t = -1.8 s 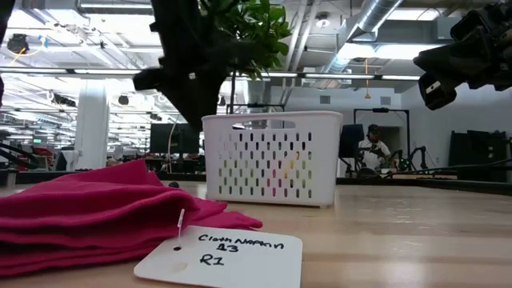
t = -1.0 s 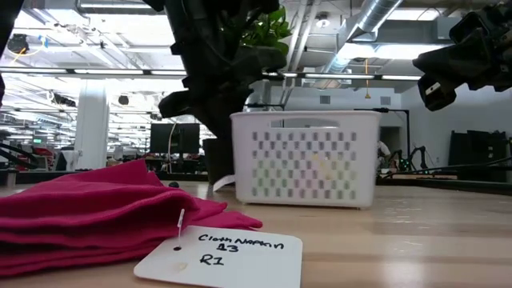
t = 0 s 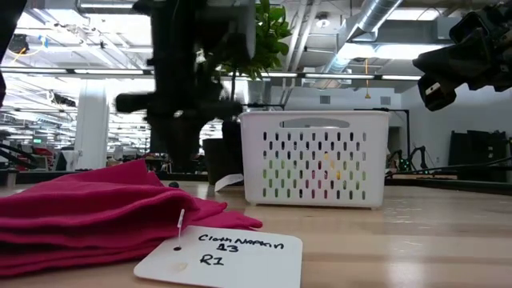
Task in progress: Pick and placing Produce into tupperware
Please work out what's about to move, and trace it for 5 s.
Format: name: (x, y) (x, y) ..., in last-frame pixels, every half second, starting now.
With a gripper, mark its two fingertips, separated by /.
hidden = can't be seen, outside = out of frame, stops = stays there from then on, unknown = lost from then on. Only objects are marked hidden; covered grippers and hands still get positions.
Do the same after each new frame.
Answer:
small dark berry: (174, 186) (174, 186) (174, 186) (174, 186) (174, 186) (174, 186) (173, 186) (173, 182) (182, 158) (214, 113) (238, 96)
robot's left gripper: (176, 161)/(182, 163) (162, 174)/(168, 175) (162, 174)/(176, 174) (164, 174)/(182, 173) (165, 180)/(183, 180) (163, 190)/(182, 189) (166, 189)/(179, 189) (172, 189)/(175, 189) (174, 158)/(177, 157) (217, 111)/(219, 107) (248, 100)/(251, 95)

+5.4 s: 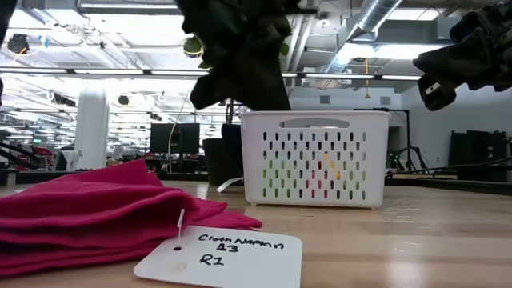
robot's left gripper: (279, 119)/(284, 115) (284, 127)/(300, 120) (323, 93)/(336, 81) (341, 13)/outside outside outside outside outside (122, 50)/(122, 50) (115, 68)/(115, 68) (129, 69)/(129, 69)

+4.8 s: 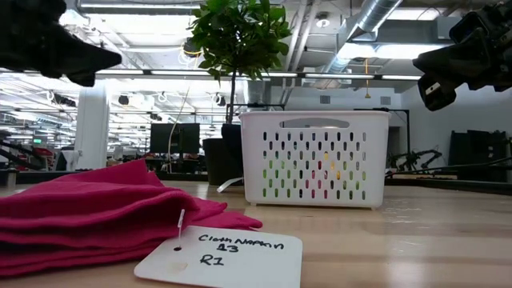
robot's left gripper: (120, 61)/(120, 61) (134, 73)/(134, 73) (141, 85)/(141, 85) stops

